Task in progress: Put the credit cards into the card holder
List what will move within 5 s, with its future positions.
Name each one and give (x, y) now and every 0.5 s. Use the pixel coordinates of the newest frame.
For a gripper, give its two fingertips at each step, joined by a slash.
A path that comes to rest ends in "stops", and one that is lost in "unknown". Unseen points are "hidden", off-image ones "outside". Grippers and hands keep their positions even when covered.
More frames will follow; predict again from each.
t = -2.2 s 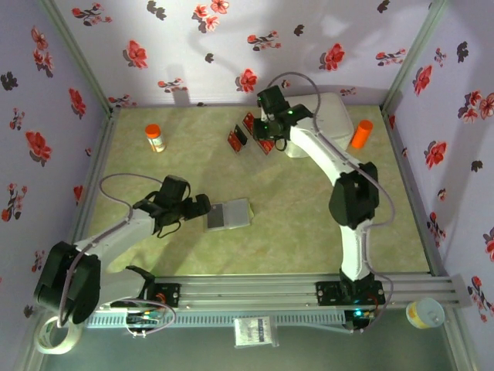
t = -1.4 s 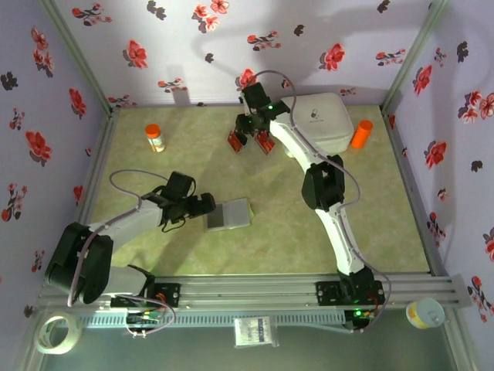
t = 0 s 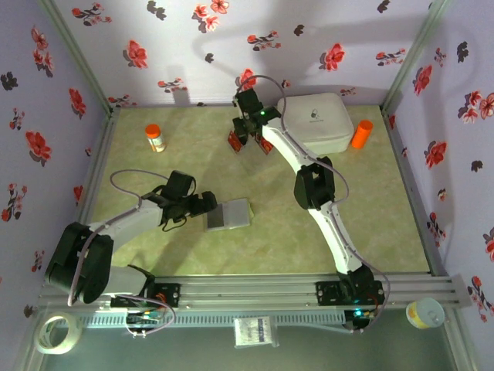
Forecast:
black credit card: (241, 134) (239, 132) (244, 113) (236, 150) (228, 186) (224, 204) (223, 209) (223, 209) (227, 203) stops
robot's left gripper: (189, 212)/(212, 203) (189, 212)/(212, 203) (186, 209)/(210, 201) (179, 210)/(205, 204) (177, 213)/(203, 208) (178, 215)/(204, 209) (181, 218)/(207, 214) (186, 219)/(212, 216) stops
robot's right gripper: (243, 126)/(243, 126) (239, 124)/(240, 123) (243, 106)/(243, 106) (241, 169)/(241, 169) (226, 195)/(226, 195) (228, 201)/(228, 201) (226, 204)/(227, 204) (226, 205)/(227, 205) (231, 198)/(231, 199) (237, 200)/(237, 200) (234, 201)/(234, 201)

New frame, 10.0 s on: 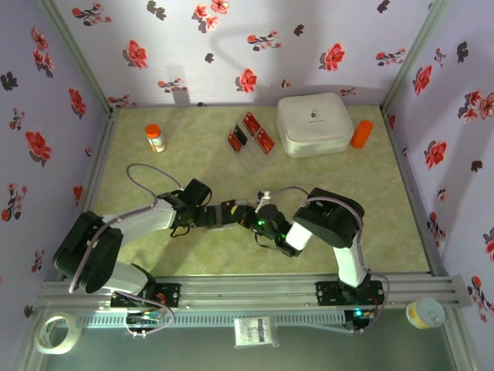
black credit card: (228, 212) (228, 213) (227, 213) (226, 214) (225, 214) (224, 215) (223, 214) (219, 216) stops
robot's left gripper: (183, 221)/(209, 218) (183, 221)/(209, 218) (183, 221)/(209, 218) (182, 221)/(209, 218) (183, 221)/(209, 218) (182, 219)/(209, 216) (178, 223)/(205, 220) (178, 223)/(205, 219) (172, 219)/(199, 213) (171, 225)/(198, 219) (171, 225)/(198, 220)
robot's right gripper: (233, 210)/(234, 210) (234, 211)/(234, 211) (233, 211)/(233, 211) (230, 211)/(230, 211) (227, 208)/(236, 211) (230, 204)/(233, 204) (230, 210)/(231, 210) (222, 212)/(223, 212) (221, 209)/(222, 209) (223, 211)/(223, 211) (224, 214)/(225, 214)

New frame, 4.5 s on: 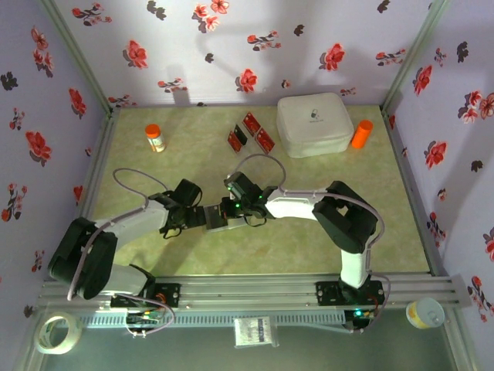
green card holder with clear sleeves: (225, 216) (225, 216) (224, 216) (223, 216) (223, 216) (224, 216) (228, 215) (234, 215) stops
robot's left gripper: (171, 225)/(198, 219) (171, 225)/(198, 220) (171, 225)/(198, 220) (168, 221)/(195, 214) (165, 221)/(192, 214) (167, 221)/(194, 215) (175, 220)/(201, 213) (183, 215)/(209, 210) stops
robot's right gripper: (223, 211)/(223, 211) (225, 214)/(225, 214) (220, 215)/(221, 215) (218, 214)/(219, 214) (229, 205)/(238, 204) (248, 208)/(250, 208) (262, 208)/(269, 207) (248, 210)/(249, 210) (237, 215)/(237, 215) stops

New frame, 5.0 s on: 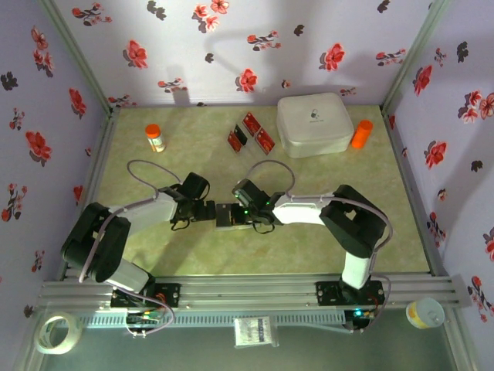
robot's left gripper: (184, 216)/(210, 213) (184, 216)/(210, 213) (182, 217)/(208, 212) (182, 217)/(208, 213) (182, 217)/(208, 213) (179, 212)/(206, 206) (194, 209)/(218, 202) (199, 209)/(221, 201) (203, 210)/(224, 202) (204, 210)/(226, 202) (206, 209)/(228, 201)
robot's right gripper: (234, 217)/(234, 217) (232, 215)/(233, 215) (236, 205)/(237, 205) (234, 207)/(234, 207) (230, 208)/(230, 208) (231, 199)/(238, 199) (249, 208)/(262, 207) (251, 212)/(264, 211) (257, 212)/(266, 211) (259, 212)/(262, 212) (259, 212)/(261, 212)

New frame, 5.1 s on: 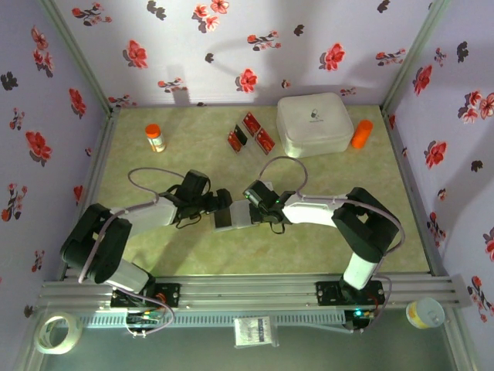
robot's left gripper: (207, 209)/(229, 200) (220, 204)/(240, 196) (230, 196)/(247, 187) (231, 196)/(247, 186) (239, 198)/(256, 188) (243, 206)/(261, 197) (244, 195)/(263, 186) (216, 172)/(234, 160) (202, 187)/(222, 176) (207, 199)/(230, 193) (215, 209)/(239, 208)
robot's right gripper: (259, 212)/(260, 212) (259, 212)/(260, 212) (259, 212)/(260, 212) (258, 201)/(269, 201) (270, 202)/(281, 204) (274, 207)/(285, 208) (272, 208)/(280, 210) (232, 205)/(237, 204) (241, 205)/(243, 205) (250, 215)/(251, 215) (250, 215)/(251, 215)

